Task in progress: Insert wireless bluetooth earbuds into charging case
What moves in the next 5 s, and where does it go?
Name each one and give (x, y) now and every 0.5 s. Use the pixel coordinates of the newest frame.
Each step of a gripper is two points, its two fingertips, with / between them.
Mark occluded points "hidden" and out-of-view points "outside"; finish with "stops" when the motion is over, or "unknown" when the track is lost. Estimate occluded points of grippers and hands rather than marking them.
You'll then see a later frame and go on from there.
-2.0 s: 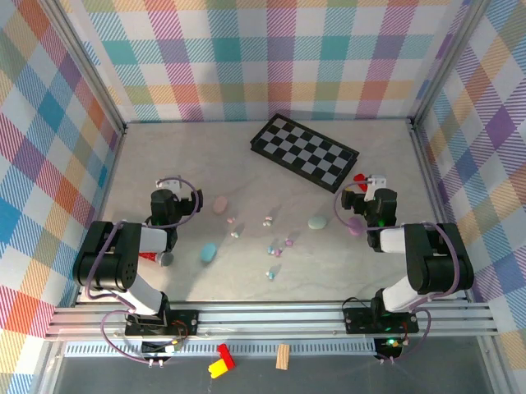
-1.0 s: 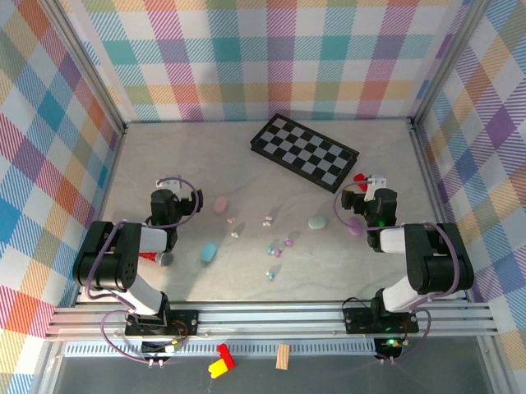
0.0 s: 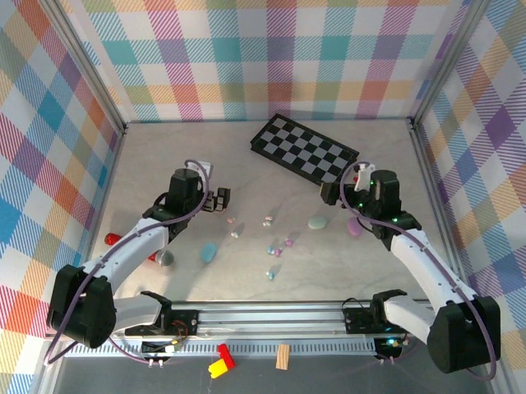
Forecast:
blue earbud charging case: (209, 252) (209, 252) (209, 252) hidden hidden (249, 221) (265, 226) (282, 232) (285, 216) (289, 199) (293, 183)
robot's left gripper: (195, 182)/(223, 190) (188, 232)/(216, 236) (198, 249)/(218, 253) (205, 256)/(217, 259) (216, 240)/(226, 244) (257, 222)/(263, 231) (273, 230)/(277, 240) (280, 231)/(284, 242) (280, 222)/(286, 241) (276, 199)/(291, 228) (289, 181)/(303, 209)
robot's right gripper: (327, 183)/(354, 183) (307, 192)/(332, 191) (298, 191)/(323, 190) (297, 193)/(322, 192) (291, 198)/(314, 199) (282, 215)/(292, 219) (280, 223)/(288, 227) (280, 226)/(288, 230) (283, 226)/(287, 228) (293, 197)/(294, 200) (297, 176)/(297, 180)

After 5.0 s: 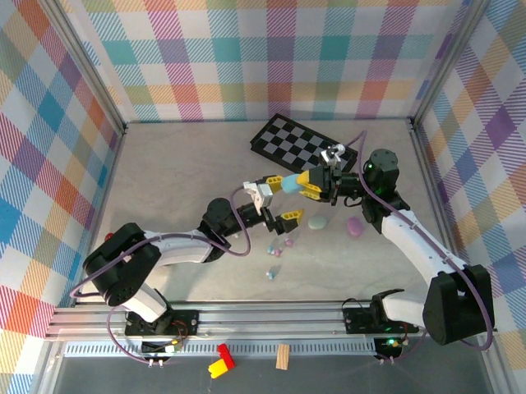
blue earbud charging case: (293, 183) (295, 179) (297, 175) (297, 175) (295, 177) (286, 181) (281, 184) (279, 185) (278, 185) (273, 183) (257, 176)
robot's left gripper: (289, 181)/(303, 208) (293, 170)/(302, 194) (298, 170)/(304, 189) (298, 172)/(303, 186) (299, 175)/(302, 185) (287, 177)/(289, 186) (284, 184)/(286, 193) (282, 185)/(284, 194) (282, 189)/(284, 199) (281, 188)/(283, 197) (261, 182)/(264, 191)
robot's right gripper: (297, 176)/(297, 180) (302, 168)/(301, 173) (302, 168)/(301, 172) (302, 168)/(301, 172) (303, 164)/(301, 174) (305, 172)/(318, 172) (289, 191)/(308, 177) (288, 183)/(308, 169) (287, 176)/(307, 164) (287, 178)/(307, 164) (304, 203)/(325, 202)

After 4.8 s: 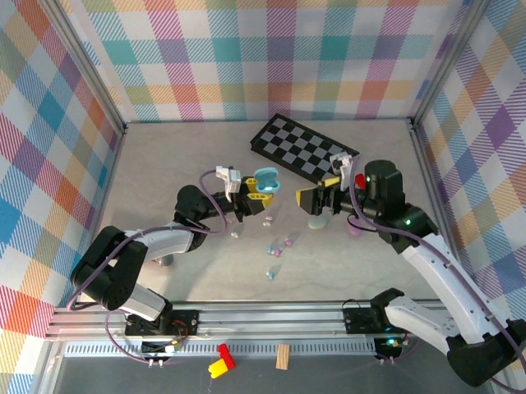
blue earbud charging case: (266, 181) (242, 169) (229, 159) (214, 149) (211, 147) (210, 147) (211, 147) (211, 147) (218, 151) (239, 167) (260, 185)
robot's left gripper: (270, 184)/(272, 193) (244, 172)/(248, 180) (233, 161)/(238, 168) (217, 152)/(223, 158) (214, 149)/(220, 156) (214, 149)/(220, 156) (214, 150)/(220, 156) (215, 150)/(220, 156) (220, 153)/(225, 159) (242, 170)/(246, 178) (265, 189)/(269, 198)
robot's right gripper: (300, 189)/(322, 179) (294, 219)/(316, 219) (270, 243)/(293, 237) (261, 245)/(276, 237) (263, 246)/(270, 241) (264, 246)/(270, 242) (267, 245)/(271, 242) (268, 241)/(271, 239) (282, 230)/(286, 230) (293, 217)/(297, 218) (284, 203)/(288, 204)

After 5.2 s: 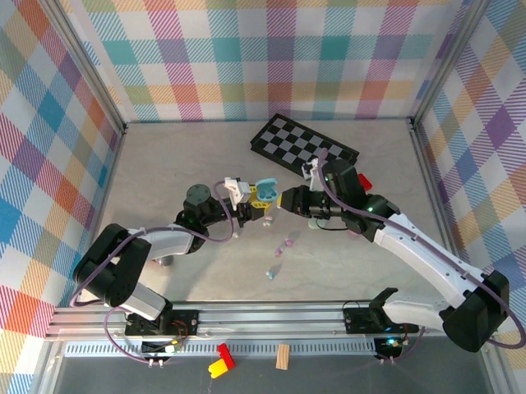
blue earbud charging case: (266, 190) (275, 199) (277, 201) (277, 200) (273, 195) (264, 185) (257, 178) stops
blue wireless earbud: (270, 275) (270, 275) (270, 275) (270, 275) (270, 275) (270, 275) (270, 275) (270, 275) (278, 272) (296, 265) (314, 258)
robot's left gripper: (269, 193)/(272, 202) (278, 201)/(281, 211) (280, 202)/(283, 212) (280, 200)/(283, 210) (280, 200)/(283, 209) (264, 186)/(269, 195) (258, 179)/(263, 187) stops
robot's right gripper: (280, 196)/(284, 197) (276, 192)/(280, 193) (275, 194)/(279, 195) (275, 195)/(280, 196) (275, 192)/(285, 194) (292, 227)/(303, 230) (280, 264)/(290, 267) (268, 269)/(277, 271) (270, 270)/(274, 271) (300, 248)/(304, 250) (316, 250)/(320, 253)

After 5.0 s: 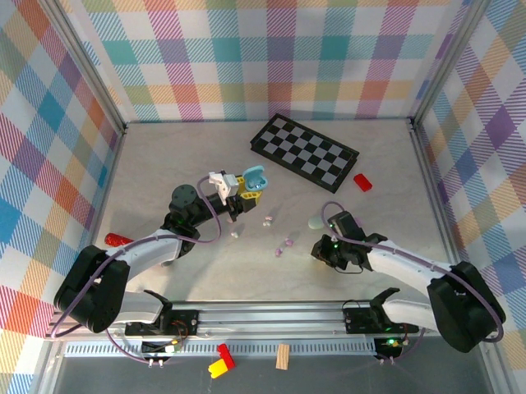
blue earbud charging case: (255, 178) (255, 179) (255, 180) (252, 180) (239, 175) (235, 173) (232, 171) (235, 175) (241, 180) (246, 185) (269, 205)
blue wireless earbud: (251, 184) (251, 185) (251, 186) (249, 185) (237, 180) (233, 179) (230, 178) (233, 181) (239, 185) (243, 190) (264, 209)
blue wireless earbud: (314, 258) hidden hidden hidden hidden hidden hidden hidden hidden hidden (279, 216)
robot's left gripper: (256, 181)/(261, 189) (256, 181)/(261, 190) (256, 181)/(261, 190) (256, 182)/(261, 191) (242, 177)/(248, 185) (234, 173)/(240, 180) (233, 173)/(239, 180) (233, 174)/(239, 181) (234, 176)/(240, 184) (250, 189)/(255, 197) (273, 207)/(275, 217)
robot's right gripper: (316, 250)/(320, 253) (312, 251)/(320, 255) (303, 253)/(311, 257) (297, 245)/(305, 249) (308, 240)/(319, 239) (304, 247)/(311, 242) (305, 248)/(312, 243) (307, 249)/(311, 245) (310, 246)/(313, 244) (300, 222)/(305, 221) (286, 210)/(289, 209)

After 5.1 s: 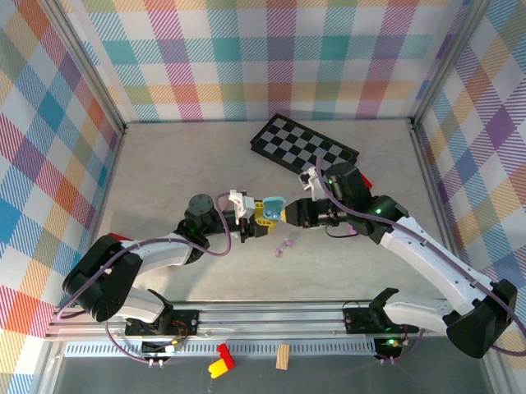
blue earbud charging case: (274, 209) (276, 211) (276, 211) (275, 211) (275, 211) (276, 210) (276, 206) (278, 201) (281, 197) (277, 198) (275, 199)
robot's left gripper: (276, 211)/(278, 220) (279, 214)/(280, 223) (278, 213)/(280, 223) (278, 213)/(280, 223) (279, 213)/(280, 223) (279, 210)/(280, 220) (279, 203)/(281, 213) (282, 199)/(284, 209) (276, 194)/(283, 221) (252, 200)/(267, 227) (230, 197)/(252, 216)
robot's right gripper: (284, 210)/(287, 210) (286, 208)/(289, 208) (285, 208)/(289, 207) (285, 208)/(293, 207) (283, 197)/(296, 195) (274, 196)/(284, 194) (282, 197)/(293, 200) (278, 196)/(281, 199) (281, 192)/(283, 194) (278, 192)/(283, 195) (273, 192)/(278, 195)

